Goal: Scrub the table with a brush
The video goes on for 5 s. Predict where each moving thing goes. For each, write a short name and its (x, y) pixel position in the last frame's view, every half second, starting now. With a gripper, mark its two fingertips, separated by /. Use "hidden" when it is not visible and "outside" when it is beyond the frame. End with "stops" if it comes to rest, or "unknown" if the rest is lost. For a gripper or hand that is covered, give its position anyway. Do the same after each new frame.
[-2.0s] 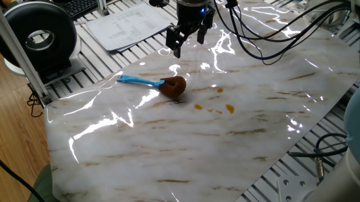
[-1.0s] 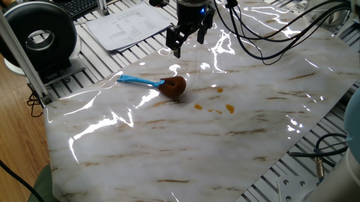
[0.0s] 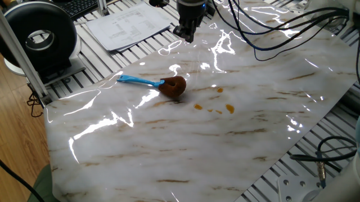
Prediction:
gripper: (189, 42)/(189, 41) (184, 42)/(185, 41) (168, 48)/(169, 46) (149, 52)/(150, 50) (140, 59)/(142, 58) (140, 70)/(147, 64) (140, 74)/(147, 65) (135, 77)/(140, 68) (137, 79)/(143, 70) (135, 82)/(141, 72) (136, 85)/(140, 76)

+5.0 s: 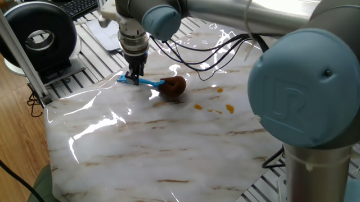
brown scrub brush with blue handle: (158, 85) (158, 85) (158, 85) (164, 80) (172, 76) (180, 79) (182, 84) (189, 82) (187, 87) (183, 92) (185, 95)
gripper: (136, 85)/(140, 76) (136, 85)/(140, 77) (139, 81)/(139, 81) (144, 76)/(144, 76) (151, 71)/(152, 70) (159, 74)/(159, 73) (162, 75)/(162, 75) (171, 72)/(171, 72) (167, 75)/(167, 75) (164, 79)/(165, 79) (168, 83)/(168, 83)

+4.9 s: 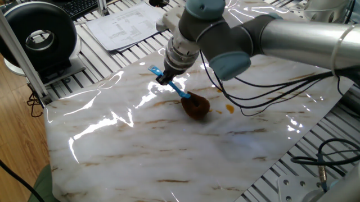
brown scrub brush with blue handle: (184, 95) (189, 95) (192, 96) (192, 98) (193, 102) (204, 99) (203, 99) (192, 98) (179, 99) (177, 95) (182, 93)
gripper: (167, 82)/(167, 82) (171, 83)/(171, 83) (175, 83)/(175, 82) (174, 86)/(174, 85) (175, 88)/(176, 87) (186, 86)/(186, 86) (187, 86)/(187, 86) (175, 84)/(175, 84) (161, 83)/(161, 83) (159, 81)/(160, 81) (164, 79)/(164, 79)

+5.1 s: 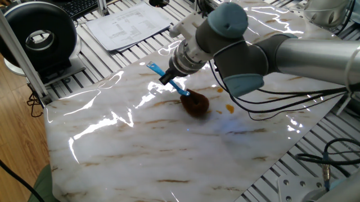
brown scrub brush with blue handle: (183, 93) (188, 92) (192, 90) (188, 97) (182, 105) (190, 101) (198, 98) (199, 102) (197, 102) (200, 95) (205, 94)
gripper: (166, 79)/(166, 79) (169, 79)/(169, 79) (173, 77)/(173, 77) (169, 86)/(169, 86) (165, 89)/(165, 89) (171, 82)/(171, 82) (179, 84)/(179, 83) (181, 89)/(181, 89) (179, 88)/(179, 88) (182, 81)/(182, 81) (189, 84)/(189, 84)

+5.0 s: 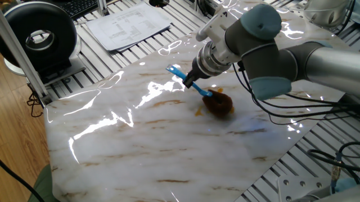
brown scrub brush with blue handle: (205, 94) (217, 103) (221, 106) (226, 108) (222, 104) (219, 102) (216, 101) (214, 100) (216, 100) stops
gripper: (186, 81)/(186, 81) (197, 91)/(198, 91) (201, 95)/(201, 95) (206, 99)/(207, 99) (200, 92)/(201, 92) (195, 89)/(195, 89) (193, 87)/(194, 87) (193, 89)/(193, 88) (195, 90)/(196, 90) (197, 89)/(197, 89) (200, 88)/(200, 88)

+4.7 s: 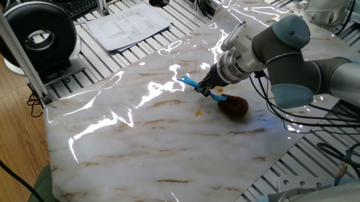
brown scrub brush with blue handle: (219, 99) (218, 102) (217, 106) (221, 106) (229, 102) (227, 97) (221, 102) (218, 107) (209, 107) (197, 106) (196, 106)
gripper: (198, 89)/(198, 88) (200, 88)/(200, 88) (195, 93)/(195, 93) (201, 95)/(201, 95) (208, 91)/(209, 91) (205, 88)/(205, 88) (200, 91)/(200, 91) (198, 94)/(198, 94) (190, 95)/(190, 95) (178, 93)/(178, 92) (176, 92)/(176, 92)

